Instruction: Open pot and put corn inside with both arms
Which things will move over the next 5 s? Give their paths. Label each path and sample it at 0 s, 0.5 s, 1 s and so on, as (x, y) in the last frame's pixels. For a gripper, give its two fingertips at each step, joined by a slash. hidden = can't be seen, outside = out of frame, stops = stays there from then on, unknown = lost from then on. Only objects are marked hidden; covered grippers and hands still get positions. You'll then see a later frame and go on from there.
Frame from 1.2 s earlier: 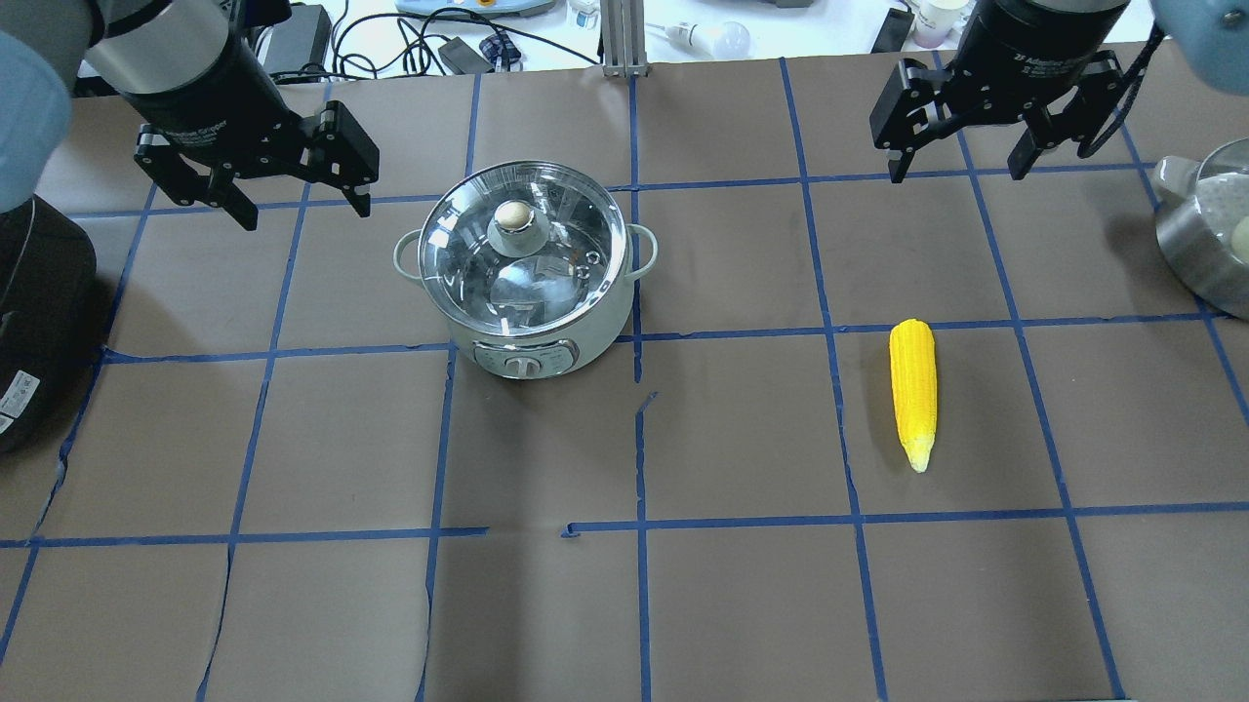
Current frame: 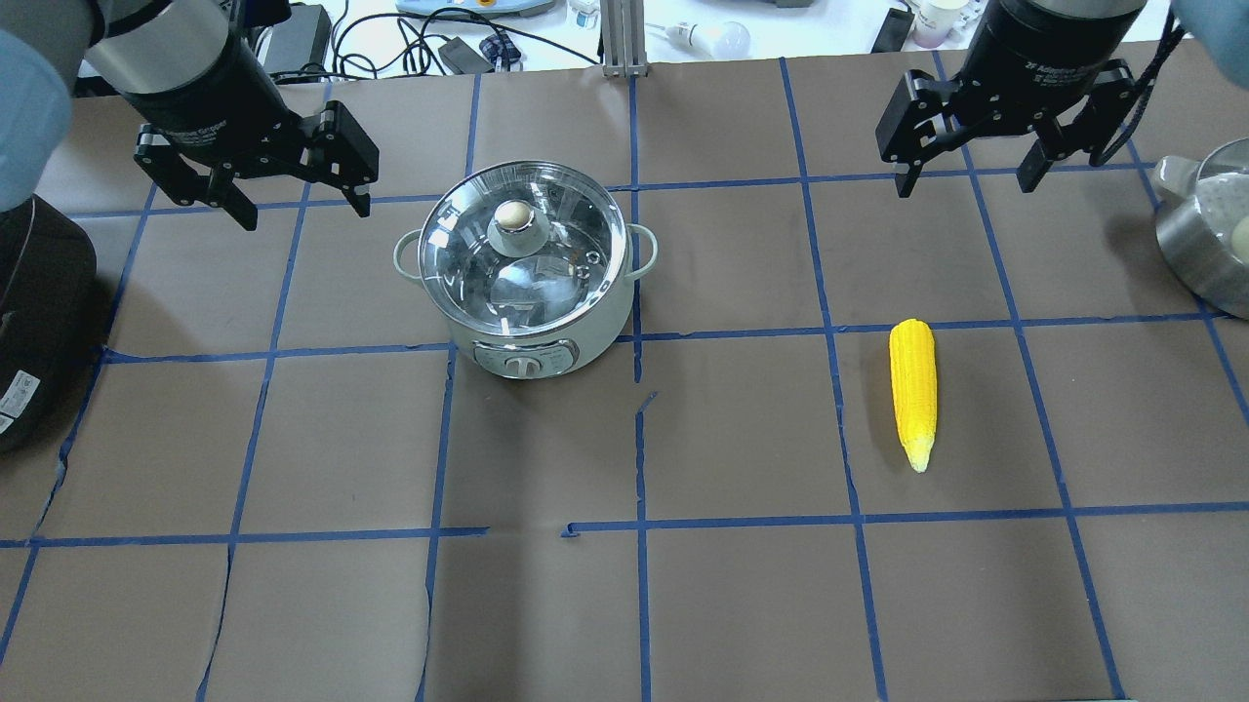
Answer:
glass pot lid: (523, 248) (523, 248) (523, 248) (523, 248) (523, 248) (523, 248) (523, 248) (526, 247) (523, 240) (458, 233) (346, 228)
yellow corn cob: (913, 392) (913, 392) (913, 392) (913, 392) (913, 392) (913, 392) (913, 392) (913, 392) (914, 392) (873, 347) (796, 264)
robot's left gripper: (260, 222)/(363, 209) (259, 222)/(362, 209) (260, 221)/(363, 208) (282, 215)/(380, 200) (403, 205)/(490, 190) (467, 202)/(546, 190) (488, 213)/(565, 210) (490, 216)/(562, 214) (500, 217)/(541, 216) (448, 183)/(491, 180) (308, 170)/(350, 169)
robot's right gripper: (904, 189)/(1017, 185) (906, 191)/(1019, 186) (906, 191)/(1018, 186) (907, 190)/(1018, 185) (941, 214)/(1047, 205) (896, 277)/(982, 278) (883, 353)/(962, 359) (879, 379)/(955, 385) (881, 389)/(953, 396) (894, 365)/(926, 368) (823, 257)/(850, 259)

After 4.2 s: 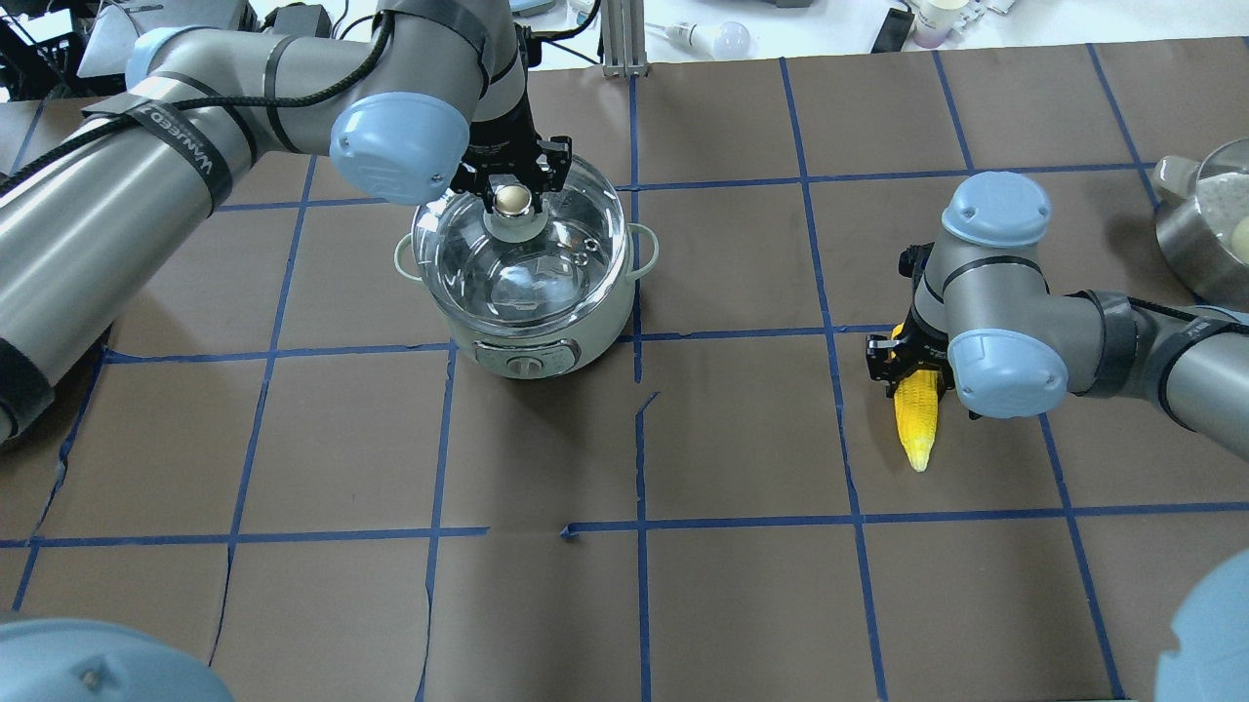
glass pot lid: (519, 236) (407, 231) (295, 225) (263, 274) (274, 315) (283, 331) stops
yellow corn cob: (915, 392) (838, 309) (761, 226) (605, 216) (536, 234) (535, 254) (543, 263) stops
robot's left gripper: (493, 207)/(534, 206) (390, 169)/(433, 166) (258, 186)/(299, 187) (225, 246)/(263, 246) (249, 299)/(284, 299) (257, 312)/(292, 311) (221, 279)/(288, 279) (221, 191)/(300, 195) (289, 181)/(388, 178) (306, 239)/(412, 234) (300, 255)/(407, 251)
robot's right gripper: (890, 389)/(940, 394) (875, 318)/(902, 321) (757, 212)/(785, 211) (579, 203)/(605, 203) (521, 221)/(547, 221) (500, 217)/(554, 214) (538, 189)/(615, 189) (683, 165)/(768, 172) (800, 152)/(895, 154) (859, 169)/(959, 159) (882, 176)/(985, 164)

